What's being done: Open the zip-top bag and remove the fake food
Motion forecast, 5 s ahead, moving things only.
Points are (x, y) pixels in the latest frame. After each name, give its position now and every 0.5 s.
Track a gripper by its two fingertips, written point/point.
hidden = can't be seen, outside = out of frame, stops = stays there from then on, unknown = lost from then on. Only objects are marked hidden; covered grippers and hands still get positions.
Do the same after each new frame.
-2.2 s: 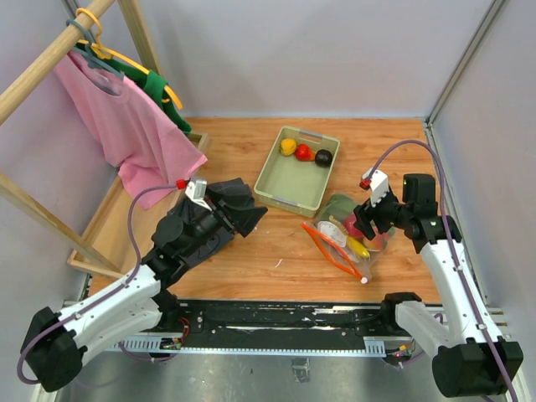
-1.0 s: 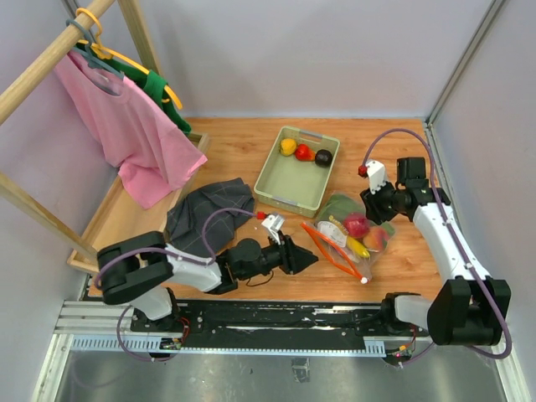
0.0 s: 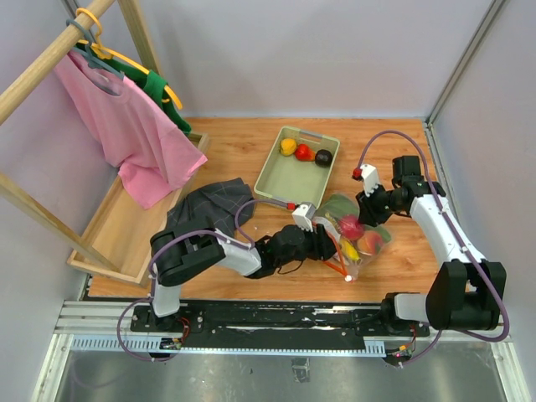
red toy pomegranate: (351, 227) (349, 228) (348, 229) (346, 231) (343, 234) (344, 236) (346, 236) stops
yellow toy banana: (345, 243) (342, 243) (339, 244) (336, 246) (332, 248) (332, 250) (334, 251) stops
orange-red toy peach: (369, 243) (366, 245) (365, 246) (363, 248) (361, 252) (362, 252) (364, 252) (364, 252) (364, 252) (367, 251) (369, 251)
robot's left gripper: (329, 242)/(341, 245) (329, 239)/(338, 242) (328, 238)/(333, 239) (330, 235)/(339, 238) (326, 234)/(339, 241) (333, 231)/(341, 238) stops
robot's right gripper: (359, 221)/(363, 216) (356, 225)/(362, 219) (358, 215)/(360, 213) (354, 217)/(356, 214) (349, 221)/(351, 218) (347, 228)/(351, 222) (349, 227)/(356, 217) (346, 235)/(354, 226) (349, 231)/(350, 230) (358, 228)/(359, 228) (361, 231)/(365, 228)

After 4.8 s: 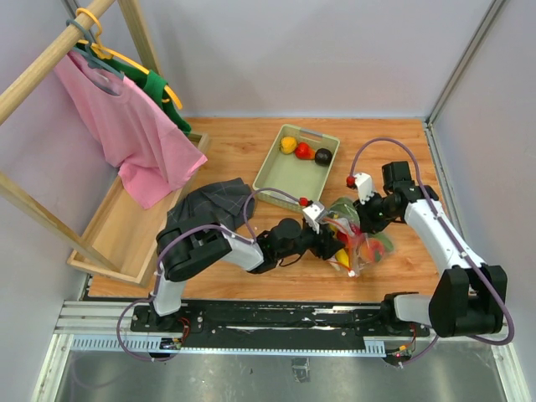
clear zip-top bag with orange zipper: (355, 237) (353, 237) (352, 238) (351, 239) (350, 241) (350, 241) (349, 242) (349, 243) (342, 244) (338, 246) (334, 247)
red toy pomegranate: (349, 235) (348, 236) (343, 238) (341, 239) (336, 241) (335, 243) (334, 244) (334, 244) (326, 246) (318, 249) (312, 250)
purple toy eggplant: (330, 249) (322, 246) (319, 244) (317, 244) (314, 246) (314, 247) (313, 246) (313, 246) (308, 247) (305, 247) (303, 247)
yellow toy banana: (339, 252) (333, 246) (329, 243) (328, 243) (325, 247) (325, 248) (324, 247) (323, 247) (317, 250) (313, 255) (310, 257)
orange-red toy peach: (371, 250) (365, 253) (363, 256) (361, 257) (360, 258) (362, 260) (361, 260) (360, 260) (354, 263) (352, 264) (350, 265)
green toy leaf: (360, 225) (361, 227) (360, 229) (359, 230) (358, 231) (358, 232) (358, 234) (357, 234) (352, 237) (348, 238) (346, 239)
robot's left gripper: (334, 234)/(345, 244) (335, 230)/(351, 243) (337, 228)/(355, 243) (339, 228)/(357, 242) (333, 234)/(349, 247) (333, 235)/(348, 250) (334, 235)/(351, 251) (336, 235)/(351, 249) (328, 239)/(343, 251) (322, 244)/(336, 255) (315, 245)/(330, 254)
robot's right gripper: (362, 230)/(364, 227) (359, 234)/(363, 230) (357, 236)/(362, 231) (357, 236)/(363, 231) (354, 237)/(360, 232) (352, 237)/(357, 232) (353, 237)/(355, 235) (353, 238)/(357, 234) (348, 239)/(353, 233) stops

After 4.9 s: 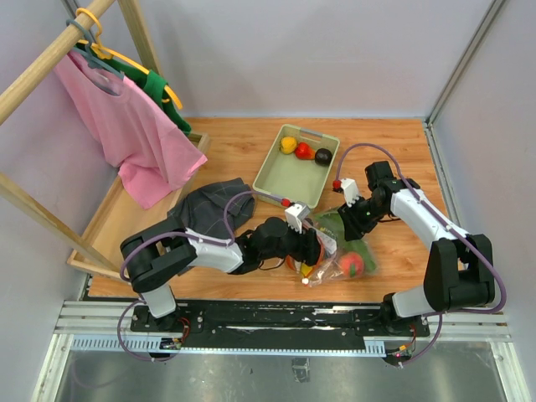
red toy pomegranate: (312, 250) (309, 250) (308, 249) (307, 249) (307, 249) (306, 248) (309, 246) (312, 247) (312, 247) (305, 242) (291, 230)
robot's left gripper: (316, 245)/(330, 254) (311, 246)/(325, 256) (307, 241)/(322, 252) (303, 244)/(322, 257) (301, 245)/(319, 259) (300, 248)/(316, 259) (301, 247)/(317, 259) (304, 249)/(319, 261) (305, 248)/(319, 259) (296, 246)/(311, 257) (285, 233)/(299, 242)
robot's right gripper: (347, 238)/(353, 232) (347, 238)/(353, 232) (344, 239)/(351, 231) (344, 239)/(351, 231) (341, 239)/(350, 228) (325, 251)/(329, 239) (326, 249)/(326, 247) (325, 250)/(326, 249) (326, 250)/(327, 249) (327, 247)/(327, 246) (326, 248)/(330, 237)

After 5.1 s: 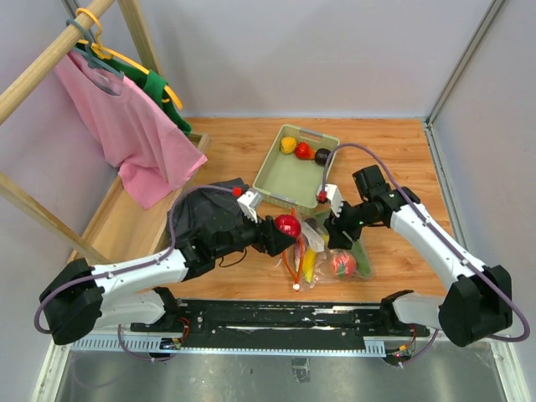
red toy pomegranate: (287, 227) (286, 185) (300, 155) (301, 157) (298, 157) hidden (279, 165) stops
robot's left gripper: (279, 229)/(295, 238) (277, 190)/(295, 196) (285, 164)/(306, 171) (276, 161)/(295, 170) (269, 156)/(291, 168) (268, 155)/(291, 167) (272, 144)/(297, 154) (264, 154)/(291, 162) (257, 193)/(276, 205) (262, 231)/(267, 237) (280, 249)/(284, 252)
robot's right gripper: (329, 246)/(334, 232) (343, 234)/(351, 220) (345, 233)/(356, 218) (345, 233)/(356, 218) (345, 233)/(356, 218) (345, 233)/(356, 218) (344, 234)/(356, 218) (341, 235)/(352, 218) (337, 242)/(346, 221) (330, 270)/(324, 237) (329, 266)/(320, 236)

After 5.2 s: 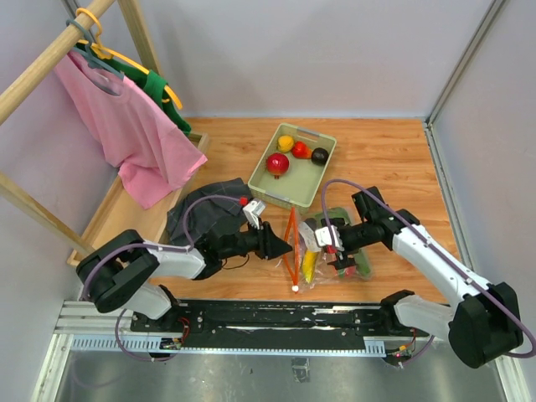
purple toy eggplant: (304, 241) (304, 241) (304, 241) (304, 241) (306, 242) (302, 243) (300, 244) (294, 248) (283, 251) (271, 254) (267, 236)
robot's left gripper: (287, 245)/(292, 248) (295, 242)/(302, 244) (293, 246)/(302, 248) (296, 245)/(307, 248) (303, 244)/(309, 246) (300, 246)/(307, 247) (298, 247)/(303, 246) (292, 252)/(297, 251) (279, 257)/(284, 257) (265, 259)/(271, 259) (258, 247)/(264, 247)

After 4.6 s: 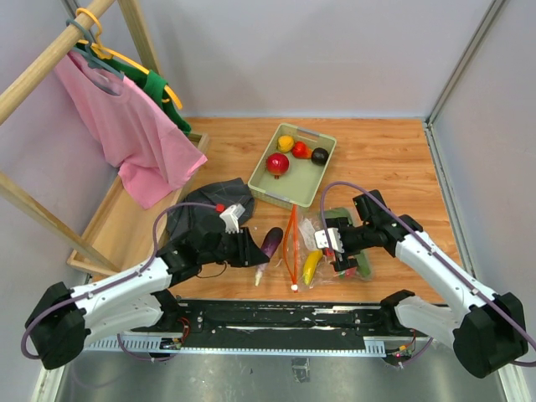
purple toy eggplant: (268, 253) (267, 231) (280, 187) (297, 159) (301, 150) (301, 158) (295, 166) stops
robot's left gripper: (262, 258)/(268, 258) (259, 240)/(265, 241) (276, 194)/(282, 195) (292, 167)/(300, 167) (297, 154)/(305, 153) (290, 159)/(301, 158) (283, 159)/(307, 157) (282, 145)/(309, 142) (272, 160)/(299, 163) (264, 186)/(284, 196) (261, 230)/(267, 233)
robot's right gripper: (330, 262)/(323, 234) (331, 261)/(325, 233) (332, 258)/(328, 229) (333, 252)/(332, 222) (335, 250)/(335, 219) (335, 250)/(335, 219) (335, 250)/(335, 219) (334, 250)/(334, 219) (330, 256)/(327, 225) (325, 269)/(316, 240) (324, 265)/(317, 245)

